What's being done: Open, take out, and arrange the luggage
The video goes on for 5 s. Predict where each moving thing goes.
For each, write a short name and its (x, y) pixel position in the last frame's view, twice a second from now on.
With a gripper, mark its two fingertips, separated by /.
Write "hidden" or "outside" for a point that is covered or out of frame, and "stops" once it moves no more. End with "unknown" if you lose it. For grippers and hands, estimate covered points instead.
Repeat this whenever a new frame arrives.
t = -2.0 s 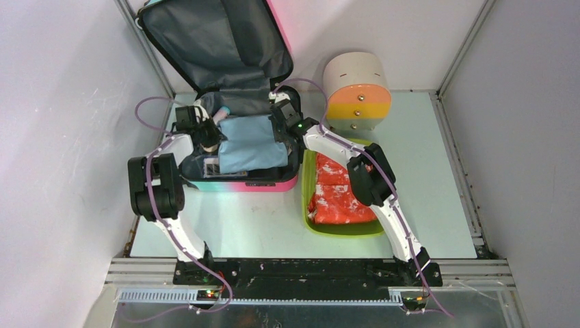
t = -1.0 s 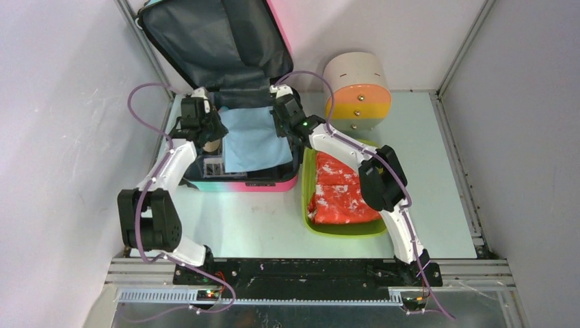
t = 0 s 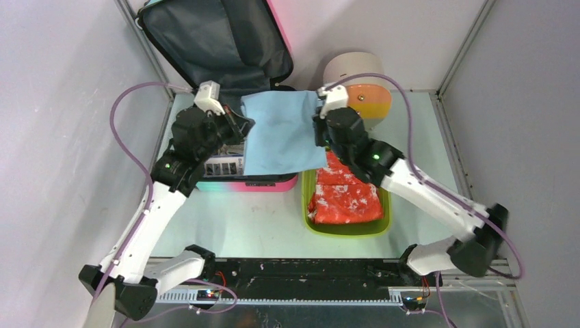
light blue folded cloth: (283, 132) (324, 166) (345, 184) stops
robot's left gripper: (253, 121)/(253, 121) (298, 151)/(298, 151) (319, 166)/(319, 166) (324, 173)/(324, 173) (319, 172)/(319, 172) (314, 173)/(314, 173) (313, 167)/(324, 167) (317, 177)/(320, 177) (310, 167)/(319, 168) (246, 134)/(265, 131) (217, 148)/(234, 143)
robot's right gripper: (315, 122)/(315, 122) (360, 162)/(360, 162) (376, 177)/(376, 177) (376, 178)/(376, 178) (375, 176)/(375, 176) (374, 174)/(374, 174) (374, 168)/(381, 168) (373, 165)/(374, 166) (373, 158)/(376, 159) (348, 165)/(361, 165) (304, 147)/(328, 147)

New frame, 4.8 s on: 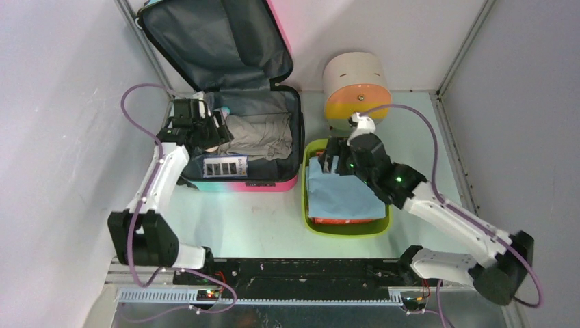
robot's left gripper: (216, 143)/(233, 137) (223, 156)/(238, 149) (227, 154)/(237, 136) (248, 153)/(255, 133) (258, 163)/(264, 145) (265, 154)/(265, 153) (263, 148)/(264, 146) (263, 147)/(265, 141) (263, 150)/(267, 139) (257, 151)/(262, 138) (257, 153)/(260, 142)
robot's right gripper: (320, 158)/(342, 157) (272, 130)/(296, 127) (284, 136)/(308, 132) (296, 129)/(320, 126) (303, 122)/(327, 121) (304, 123)/(327, 122) (303, 128)/(326, 127) (306, 129)/(330, 128) stops

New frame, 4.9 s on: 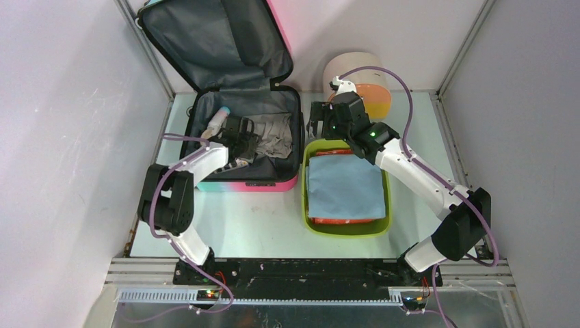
robot's left gripper: (257, 153)/(260, 141) (257, 155)/(260, 144) (258, 151)/(258, 151) (257, 142)/(257, 142) (255, 138)/(255, 138) (255, 137)/(255, 137) (254, 138)/(254, 138) (255, 140)/(255, 140) (226, 143)/(233, 131) (216, 128)/(227, 120) (223, 129)/(236, 123)
robot's right gripper: (308, 127)/(332, 126) (308, 127)/(332, 126) (308, 127)/(332, 126) (306, 122)/(330, 119) (295, 125)/(315, 113) (271, 147)/(277, 122) (265, 154)/(265, 131) (264, 136)/(264, 130) (266, 133)/(266, 133) (267, 135)/(267, 135) (269, 138)/(269, 138)

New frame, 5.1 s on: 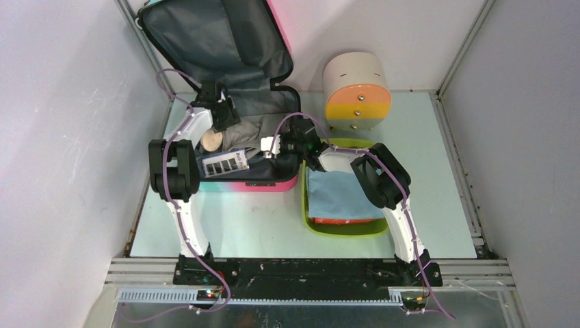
grey garment: (255, 133) (255, 133) (255, 133) (255, 132) (253, 125) (251, 118) (279, 120) (324, 128) (339, 145) (338, 170) (336, 177)
robot's left gripper: (226, 129)/(239, 123) (222, 132)/(236, 126) (227, 130)/(236, 126) (231, 120)/(231, 120) (228, 108)/(228, 108) (228, 95)/(228, 95) (252, 93)/(252, 93) (300, 107)/(300, 107) (321, 124)/(321, 124) (317, 147)/(317, 147) (298, 150)/(315, 151)
robot's right gripper: (270, 138)/(270, 138) (269, 137)/(269, 136) (269, 136)/(269, 136) (268, 135)/(268, 135) (267, 128)/(267, 127) (268, 115)/(268, 114) (293, 114)/(293, 113) (349, 119)/(349, 119) (369, 150)/(369, 149) (363, 177)/(363, 176) (362, 195)/(362, 194)

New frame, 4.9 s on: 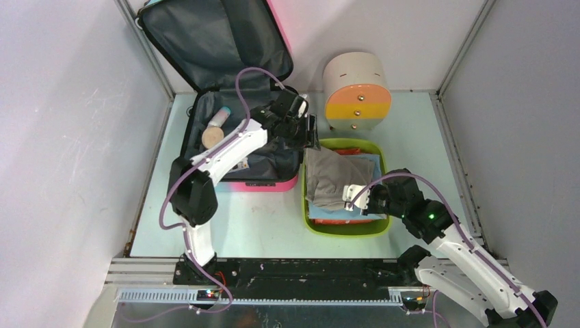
grey garment: (336, 178) (336, 177) (336, 174) (336, 175) (337, 182) (339, 191) stops
robot's left gripper: (304, 149)/(320, 148) (308, 178)/(318, 196) (325, 183)/(336, 206) (324, 187)/(333, 202) (323, 202)/(323, 204) (319, 215)/(319, 216) (319, 211)/(319, 223) (307, 175)/(318, 192) (299, 142)/(317, 155) (304, 144)/(315, 157) (307, 155)/(314, 165)
robot's right gripper: (362, 193)/(362, 193) (359, 190)/(359, 189) (358, 188)/(358, 188) (358, 187)/(358, 186) (359, 200)/(362, 190) (357, 183)/(370, 171) (361, 171)/(381, 169) (359, 172)/(377, 172) (357, 171)/(371, 170) (362, 167)/(362, 167) (363, 165)/(363, 165)

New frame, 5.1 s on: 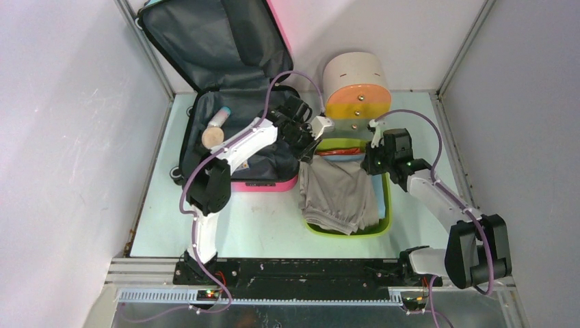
grey garment: (339, 195) (343, 191) (345, 184) stops
robot's left gripper: (310, 161)/(311, 162) (316, 161)/(316, 161) (319, 153)/(319, 153) (313, 139)/(325, 146) (318, 149)/(327, 155) (313, 154)/(324, 159) (296, 134)/(318, 145) (244, 162)/(269, 175) (244, 169)/(268, 181) stops
robot's right gripper: (363, 165)/(363, 165) (370, 157)/(370, 157) (374, 147)/(374, 147) (368, 143)/(380, 142) (369, 147)/(375, 148) (368, 159)/(375, 161) (362, 164)/(373, 170) (364, 217)/(374, 230) (359, 226)/(367, 237) (362, 233)/(367, 240) (384, 233)/(384, 233)

